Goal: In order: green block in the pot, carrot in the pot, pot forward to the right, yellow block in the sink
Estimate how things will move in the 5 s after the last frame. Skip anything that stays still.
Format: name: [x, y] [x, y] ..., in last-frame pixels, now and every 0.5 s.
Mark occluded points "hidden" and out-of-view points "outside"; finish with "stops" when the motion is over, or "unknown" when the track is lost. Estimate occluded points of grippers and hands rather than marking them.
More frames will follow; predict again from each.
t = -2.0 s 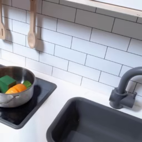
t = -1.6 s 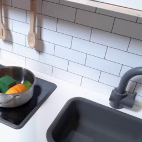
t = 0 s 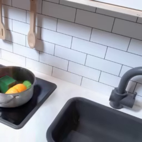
yellow block: hidden hidden [15, 71] [31, 81] [49, 88] [68, 99] [80, 113] [83, 127] [82, 137] [81, 140] [80, 141]
gripper: outside outside [15, 67] [31, 77] [48, 83] [68, 95] [81, 110] [81, 121] [81, 133] outside outside

